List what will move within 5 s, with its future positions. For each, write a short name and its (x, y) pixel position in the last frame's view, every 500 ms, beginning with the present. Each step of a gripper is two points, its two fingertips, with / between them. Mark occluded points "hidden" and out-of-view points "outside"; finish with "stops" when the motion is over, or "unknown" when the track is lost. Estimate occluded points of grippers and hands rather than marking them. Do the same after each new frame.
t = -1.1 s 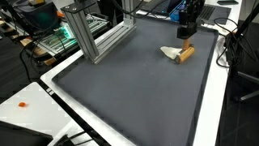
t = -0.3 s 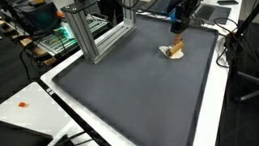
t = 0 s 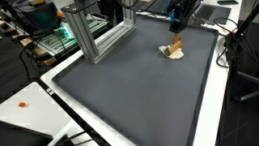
wooden dough roller: (174, 45) (173, 44) (172, 43) (171, 36) (159, 27) (145, 17) (131, 7) (125, 3) (122, 4) (121, 6) (120, 7)
black robot gripper: (174, 32)/(181, 28) (173, 32)/(180, 28) (172, 30)/(179, 26) (170, 23)/(177, 19) outside outside outside outside outside outside outside

